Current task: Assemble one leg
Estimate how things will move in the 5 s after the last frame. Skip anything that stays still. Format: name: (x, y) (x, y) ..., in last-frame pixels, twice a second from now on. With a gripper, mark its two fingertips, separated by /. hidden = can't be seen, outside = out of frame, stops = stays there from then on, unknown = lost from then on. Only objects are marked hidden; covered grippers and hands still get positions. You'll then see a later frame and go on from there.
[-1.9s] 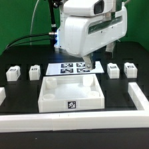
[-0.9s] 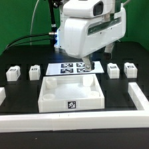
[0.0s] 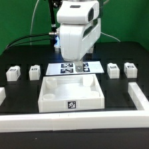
white square tabletop: (71, 92) (71, 92) (71, 92) (71, 92) (71, 92) (71, 92) (71, 91) (71, 91) (86, 93) (99, 96) (104, 98)
gripper: (81, 70)/(88, 61) (72, 71)/(72, 62) (71, 73)/(70, 64) (69, 79)/(68, 69) (69, 84)/(68, 73) (69, 81)/(68, 76) (68, 79)/(68, 78) (69, 79)/(69, 78) (83, 81)/(82, 80) (96, 83)/(96, 82) (99, 85)/(98, 84)

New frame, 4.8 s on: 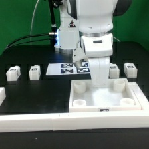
gripper: (99, 85)/(98, 84) (99, 85)/(98, 84) (98, 90)/(97, 80) (99, 89)/(97, 78) (95, 72)/(95, 64) (90, 71)/(96, 63) (86, 70)/(103, 64) (102, 67)/(122, 63) (122, 64)/(141, 60) (120, 63)/(139, 59) (121, 61)/(140, 58)

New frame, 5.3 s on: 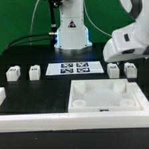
white table leg: (131, 70) (131, 70) (131, 70) (131, 70) (131, 70) (131, 70) (131, 70) (131, 70) (131, 70) (130, 65) (128, 47)
gripper: (122, 64)/(141, 61) (123, 67)/(141, 64) (123, 68)/(142, 65) (125, 67)/(144, 64) (126, 69)/(144, 66) (123, 72)/(141, 69) (121, 72)/(139, 70) (125, 72)/(136, 70) (126, 72)/(134, 71) (125, 63)/(133, 62) (122, 47)/(131, 46)

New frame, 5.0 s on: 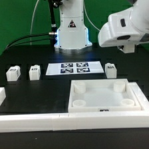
white table leg: (128, 47) (130, 50) (125, 52) (120, 53) (118, 54) (118, 57) (120, 63) (122, 67) (124, 70) (127, 74) (128, 78)
gripper: (122, 47)/(131, 46) (125, 51)/(134, 50) (125, 53)/(134, 52) (120, 52)/(130, 51) (112, 54)/(123, 52) (112, 57)/(123, 55) (115, 61)/(126, 60) (117, 64)/(128, 62) (114, 68)/(125, 67) (123, 73)/(135, 71) (125, 78)/(136, 76)

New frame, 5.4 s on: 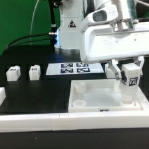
white table leg: (129, 82) (129, 83) (130, 85) (129, 87) (129, 87) (129, 87) (129, 87) (129, 87) (129, 87) (130, 87) (131, 87)
gripper: (124, 79)/(135, 77) (124, 80)/(135, 78) (124, 83)/(135, 81) (124, 84)/(135, 83) (120, 85)/(140, 82) (118, 85)/(143, 81) (117, 83)/(143, 79) (119, 86)/(144, 80) (120, 83)/(145, 75) (120, 85)/(146, 77) (126, 83)/(139, 79)

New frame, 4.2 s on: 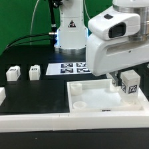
gripper: (120, 85)/(146, 77) (123, 84)/(143, 78) (127, 83)/(138, 79) (124, 83)/(137, 82) (122, 81)/(135, 84) (129, 79)/(136, 85) (126, 77)/(142, 88) (116, 82)/(144, 86) (112, 86)/(142, 86) (116, 86)/(146, 84) (116, 88)/(144, 81)

